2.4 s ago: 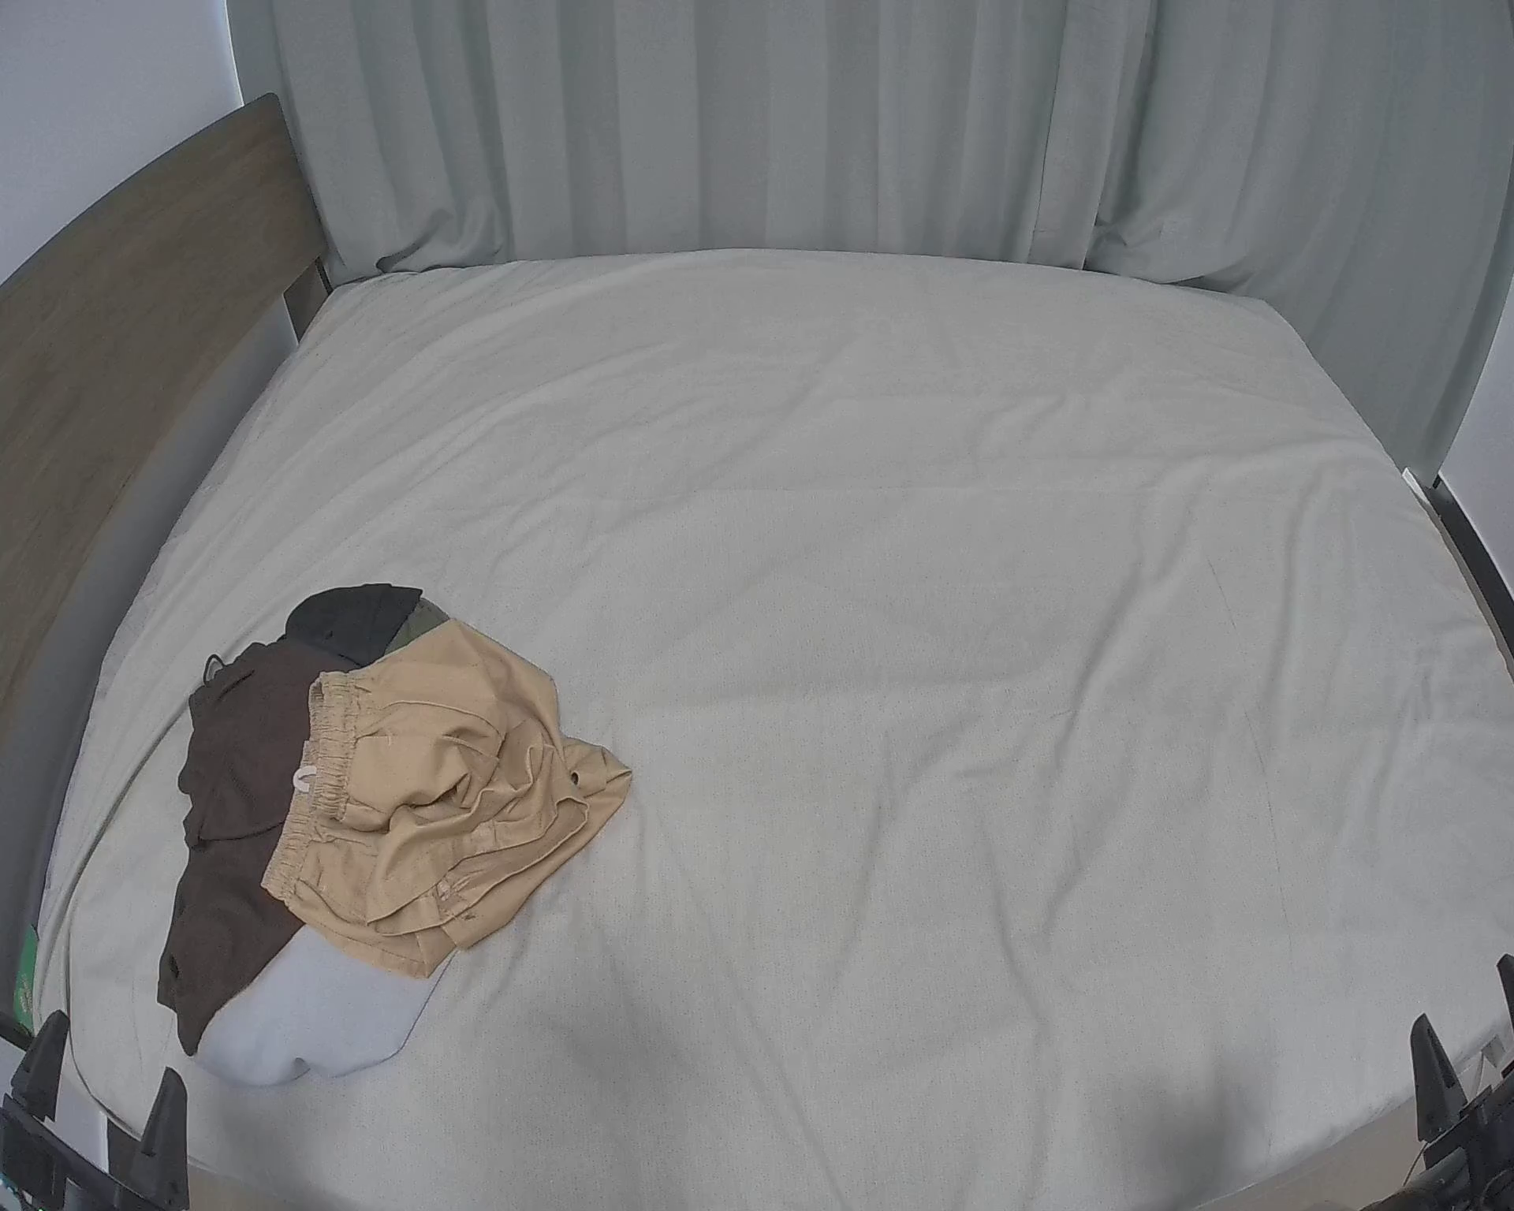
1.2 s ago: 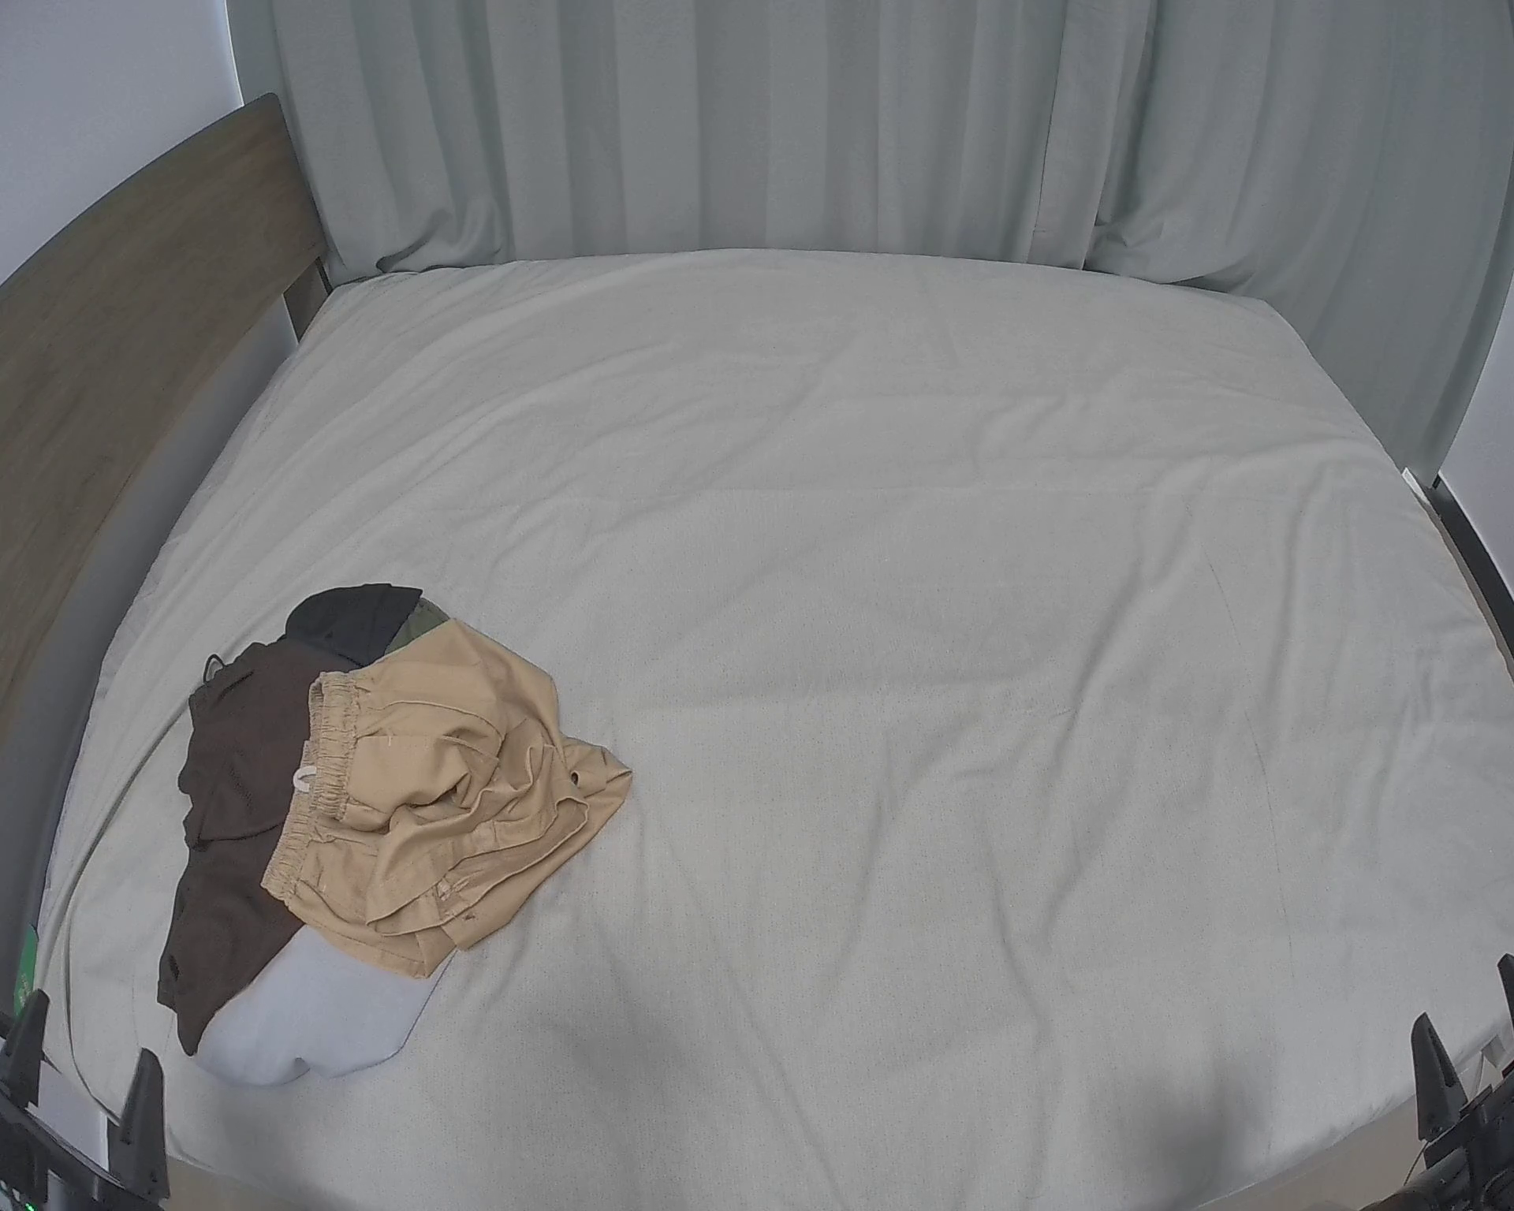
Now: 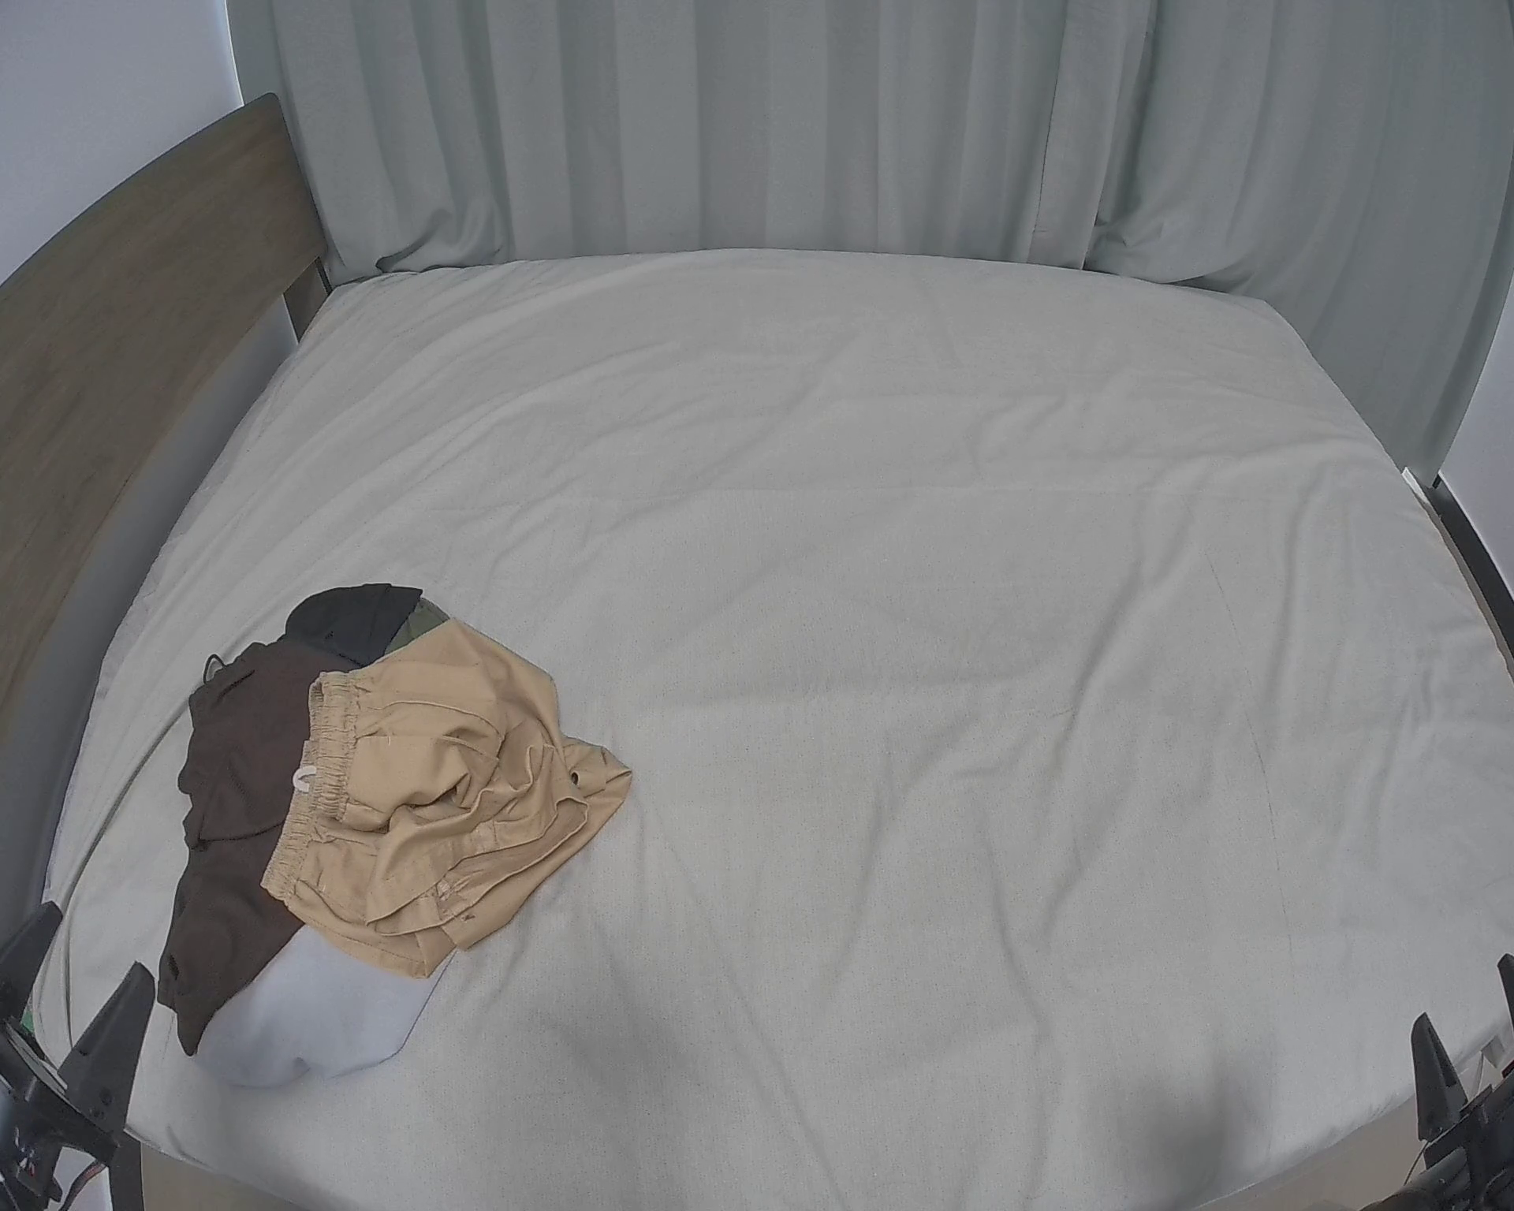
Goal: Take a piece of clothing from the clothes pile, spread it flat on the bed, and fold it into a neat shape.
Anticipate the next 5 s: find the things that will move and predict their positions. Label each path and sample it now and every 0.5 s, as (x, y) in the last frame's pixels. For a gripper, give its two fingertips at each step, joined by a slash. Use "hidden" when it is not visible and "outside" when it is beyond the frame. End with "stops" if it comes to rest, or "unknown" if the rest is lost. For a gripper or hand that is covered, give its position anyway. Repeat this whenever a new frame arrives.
robot's left gripper: (59, 910)/(144, 971) (80, 862)/(155, 895) (112, 808)/(192, 816) (147, 769)/(223, 768) (194, 752)/(264, 744) (232, 735)/(296, 725) (252, 737)/(313, 729) (303, 749)/(363, 743) (328, 746)/(387, 739) (348, 741)/(407, 729) (358, 747)/(414, 737)

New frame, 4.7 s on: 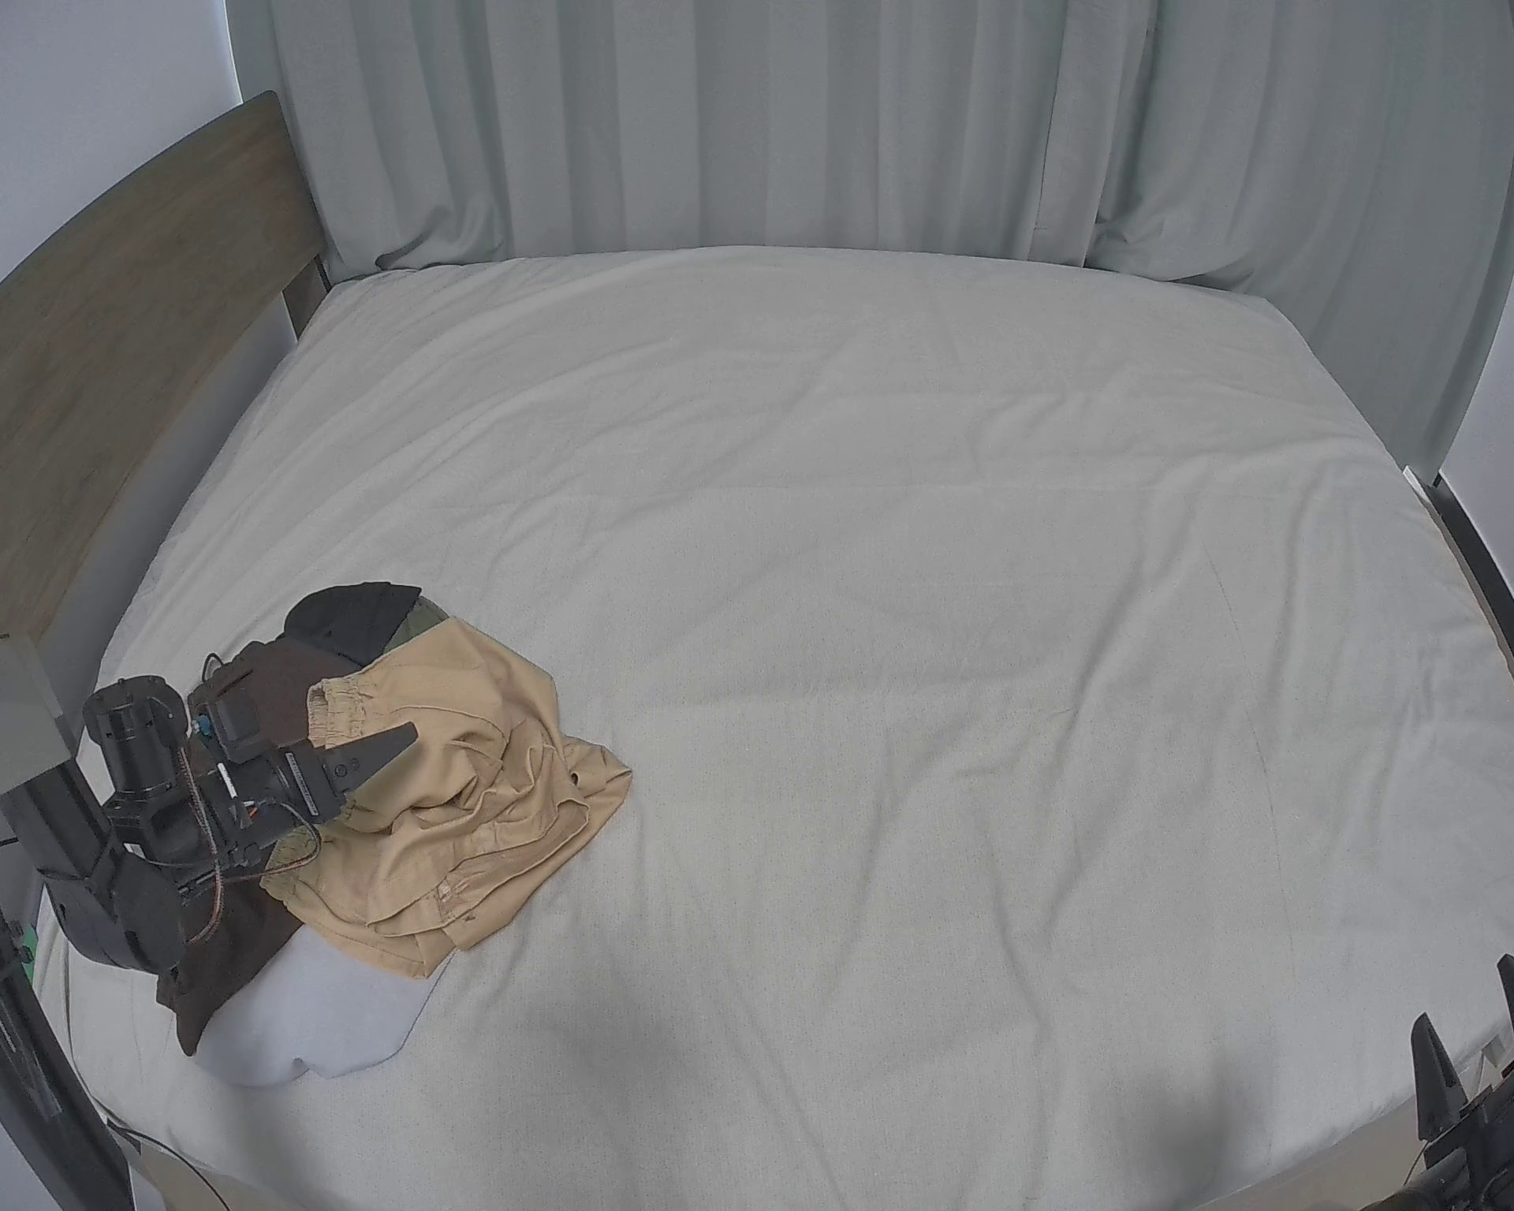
tan drawstring shorts: (435, 797) (439, 797) (441, 798) (443, 799) (444, 799) (446, 801) (451, 805) (458, 807) (464, 807) (471, 807) (519, 780)
robot's left gripper: (354, 746)/(413, 734) (376, 746)/(395, 743) (378, 735)/(382, 735) (372, 745)/(389, 742) (379, 746)/(423, 739) (396, 740)/(399, 739) (381, 721)/(384, 720) (394, 711)/(397, 711) (409, 724)/(412, 724) (395, 625)/(396, 621) (379, 517)/(379, 510)

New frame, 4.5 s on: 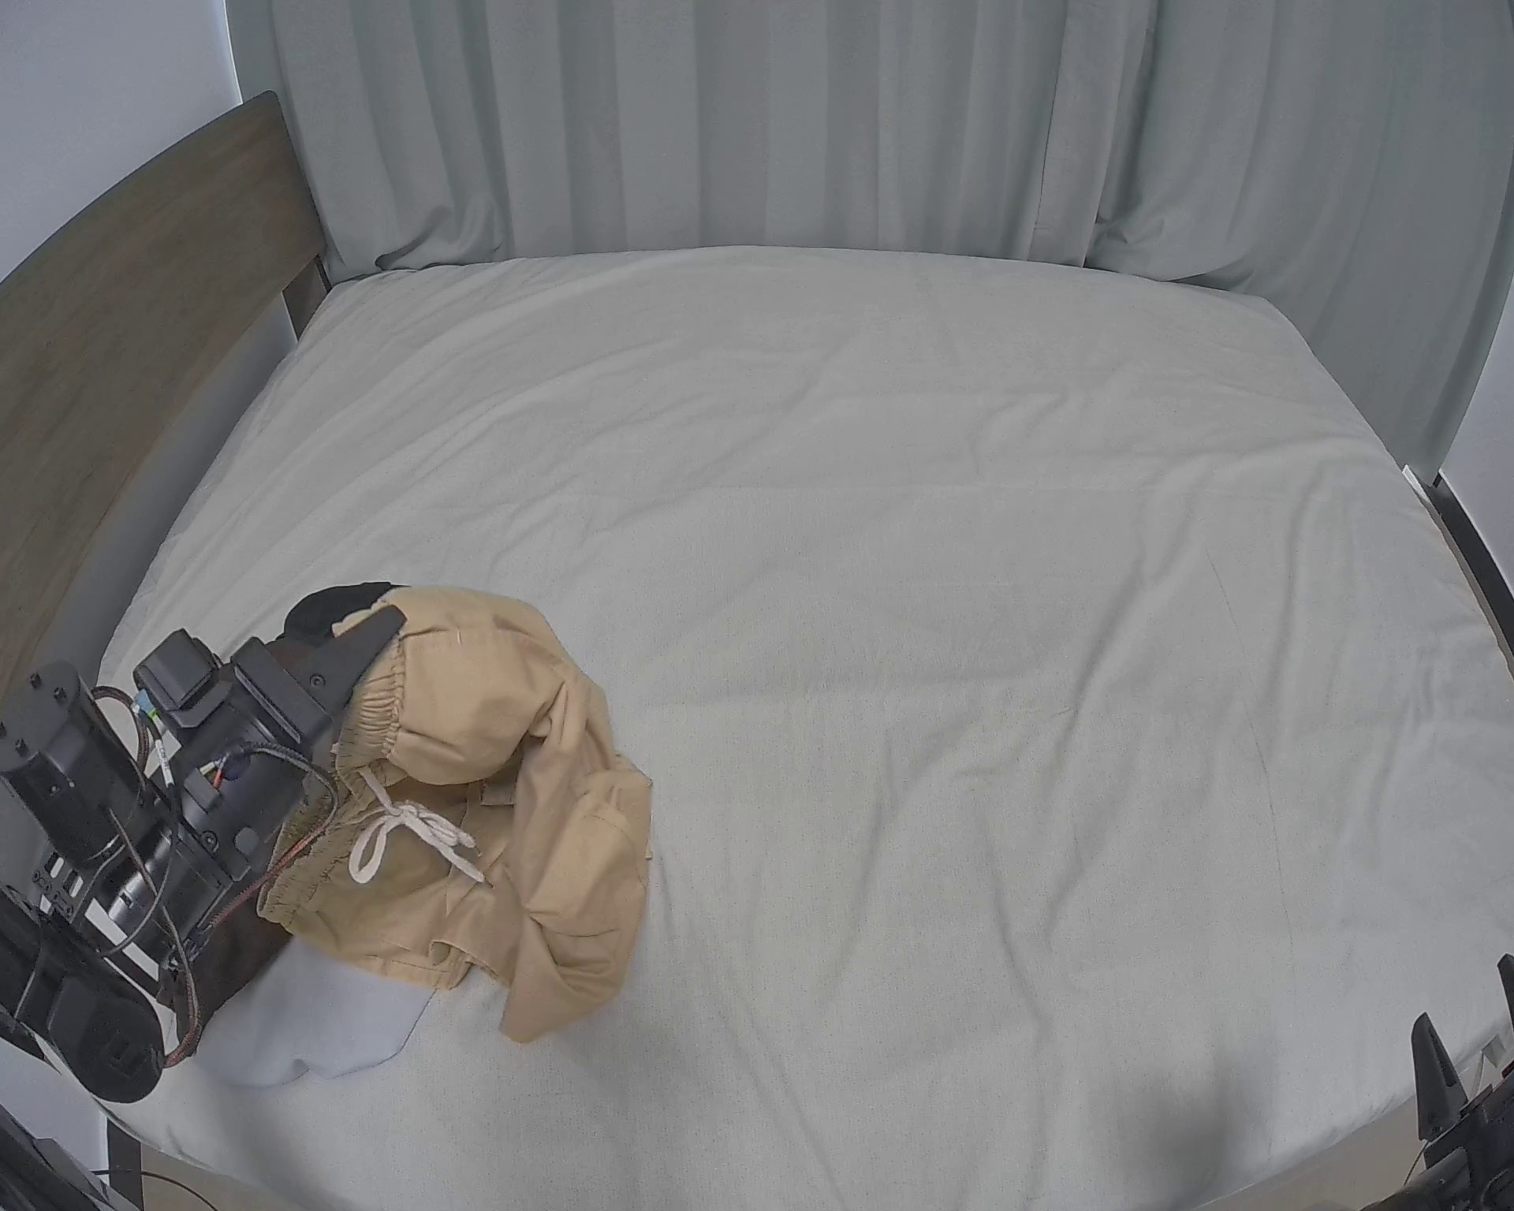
tan drawstring shorts: (471, 807) (519, 780) (566, 764) (603, 790) (800, 799) (895, 808) (928, 825) (862, 864) (852, 878) (842, 882) (840, 884)
robot's left gripper: (395, 625)/(396, 621) (379, 517)/(379, 510) (375, 411)/(373, 401) (503, 548)/(505, 540) (928, 606)/(935, 600) (1166, 295)/(1171, 281) (826, 514)/(829, 507) (672, 698)/(677, 696) (574, 749)/(579, 750) (541, 766)/(546, 767) (532, 774)/(537, 776)

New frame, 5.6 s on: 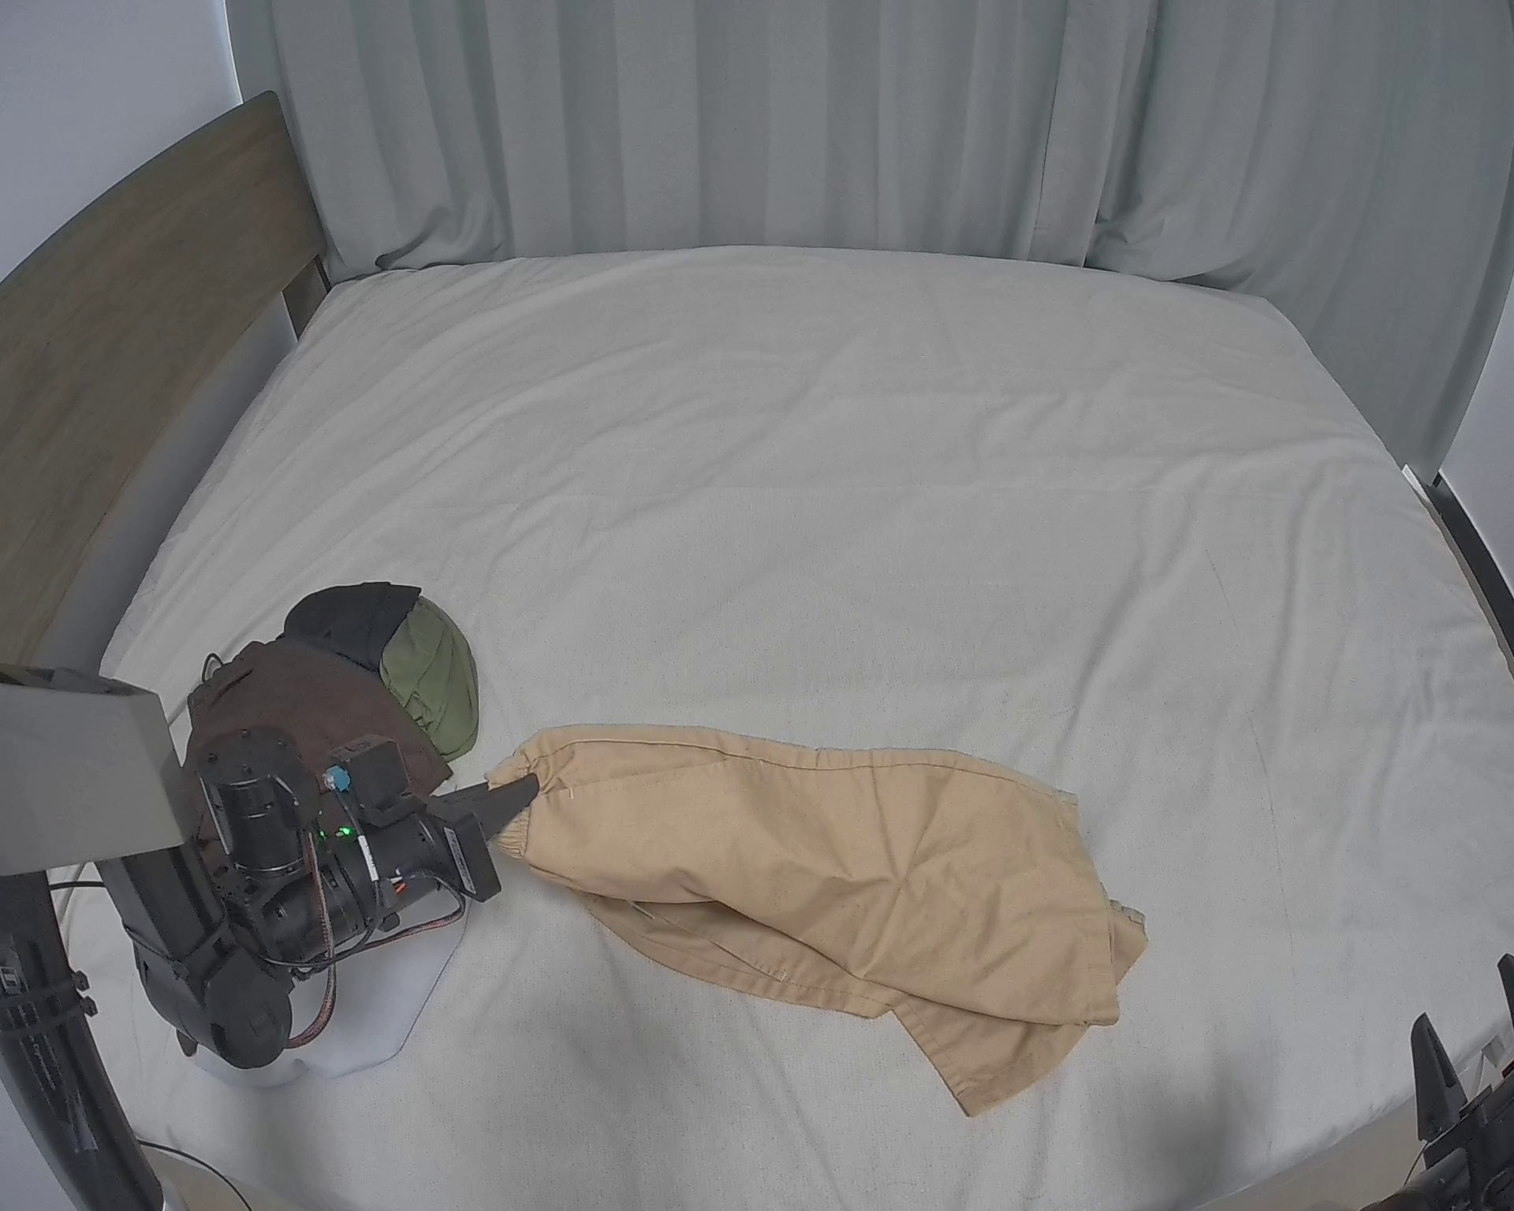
robot's right gripper: (1424, 1016)/(1504, 958) (1421, 1018)/(1502, 959) (1491, 944)/outside (1470, 918)/outside (1439, 909)/(1511, 822) (1411, 856)/(1478, 772) (1344, 790)/(1401, 702) (1300, 801)/(1354, 731) (1286, 812)/(1323, 746) (1237, 779)/(1276, 752) (1190, 796)/(1241, 779)

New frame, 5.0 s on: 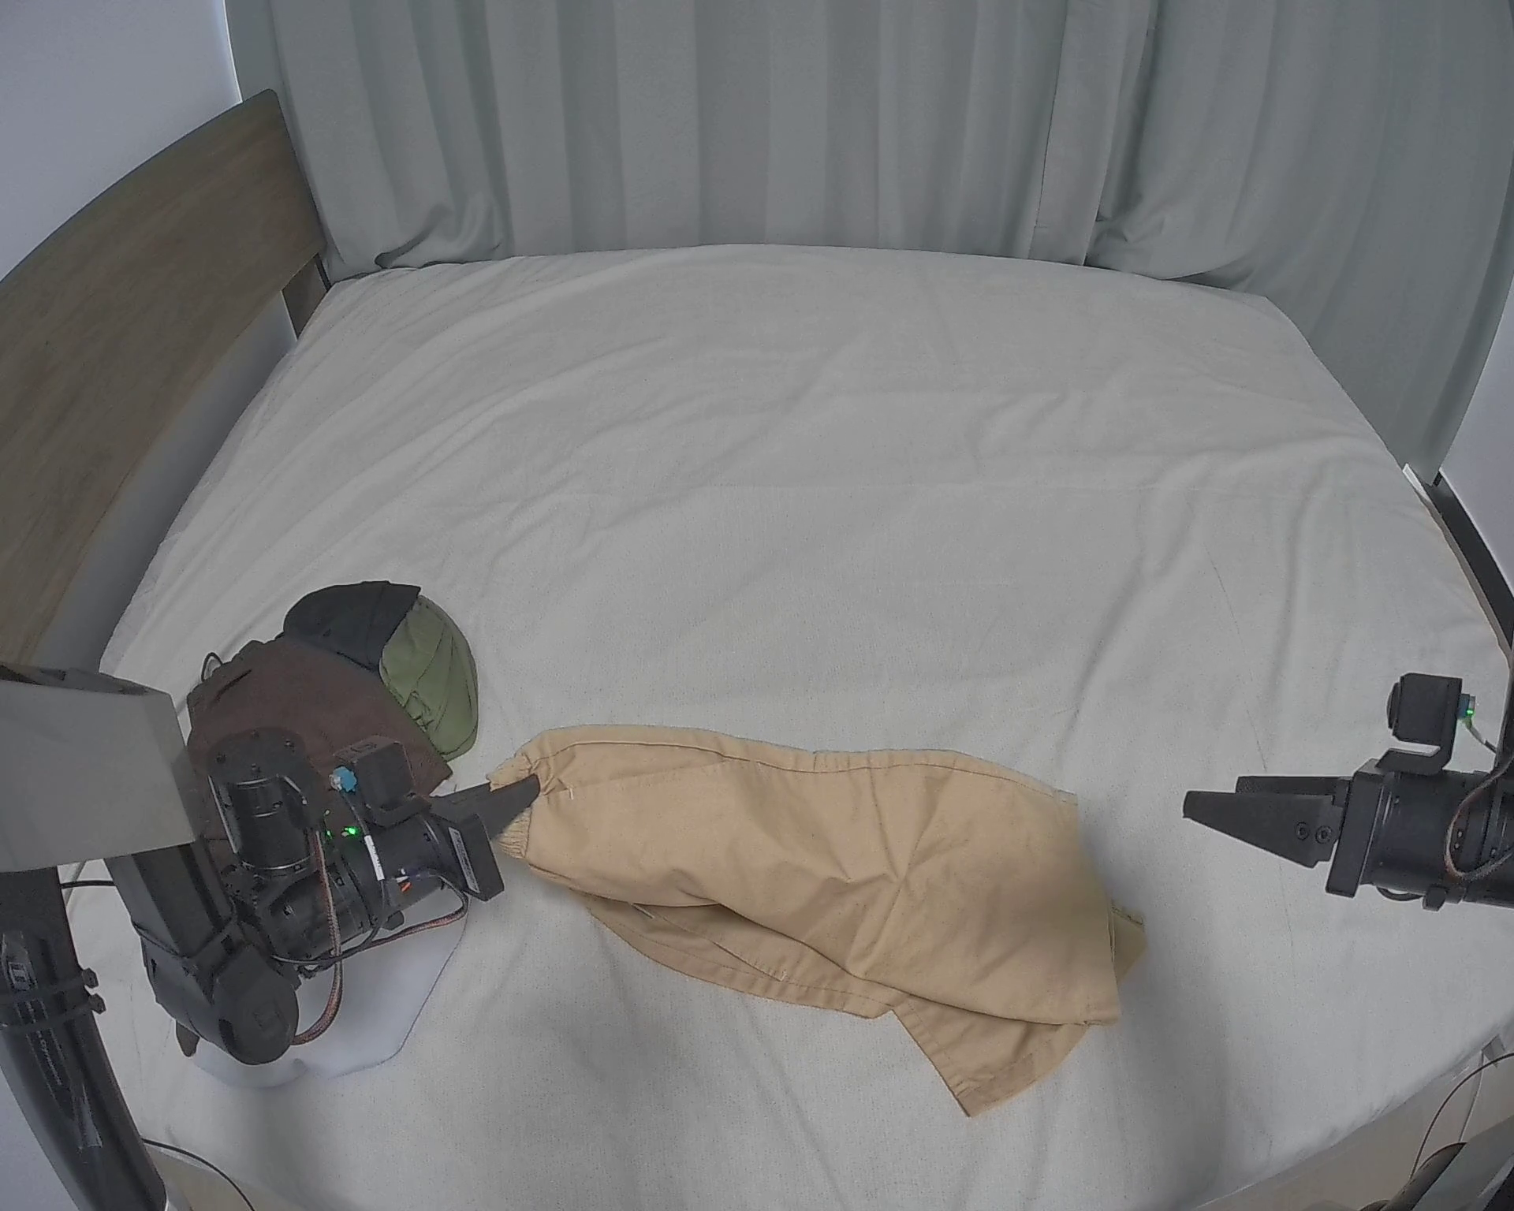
robot's right gripper: (1190, 796)/(1241, 779) (1175, 783)/(1226, 779) (1151, 772)/(1205, 781) (1115, 749)/(1168, 772) (1077, 778)/(1132, 803) (1063, 834)/(1121, 859) (1051, 855)/(1110, 876) (1040, 873)/(1099, 892) (1039, 870)/(1088, 881) (1061, 912)/(1063, 912) (1050, 1002)/(1053, 1001)

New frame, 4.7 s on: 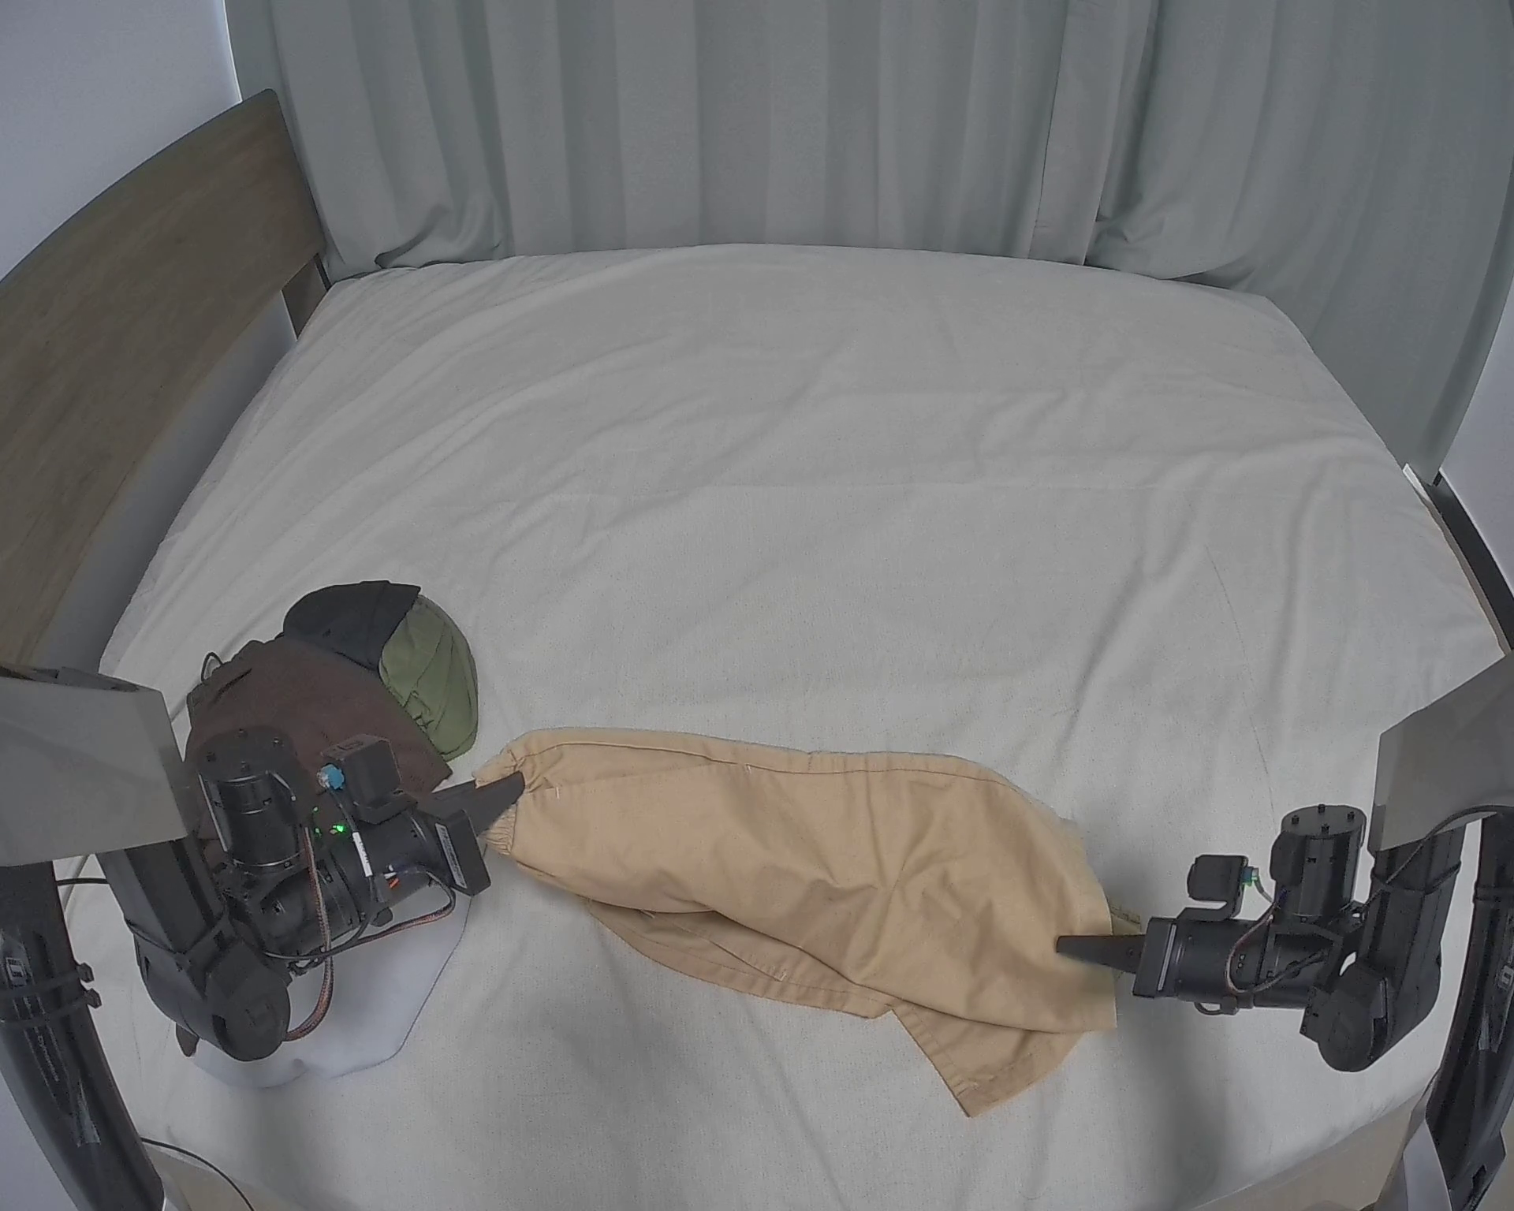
tan drawstring shorts: (833, 892) (823, 904) (821, 908) (822, 906) (823, 905) (823, 903) (823, 901) (823, 901) (821, 906) (812, 910) (803, 914)
robot's left gripper: (516, 782)/(521, 783) (506, 779)/(510, 780) (503, 779)/(508, 780) (503, 780)/(508, 781) (503, 781)/(509, 783) (504, 782)/(509, 784) (504, 782)/(509, 784) (503, 782)/(508, 783) (503, 782)/(508, 783) (485, 808)/(490, 810) (484, 822)/(489, 824)
robot's right gripper: (1061, 940)/(1063, 941) (1044, 1035)/(1046, 1034) (1038, 1060)/(1044, 1057) (1018, 1012)/(1073, 995) (1034, 905)/(1088, 905) (1037, 858)/(1087, 874) (1035, 841)/(1083, 857) (1054, 837)/(1067, 842) (1064, 892)/(1066, 892) (1060, 987)/(1062, 987) (1055, 995)/(1060, 993)

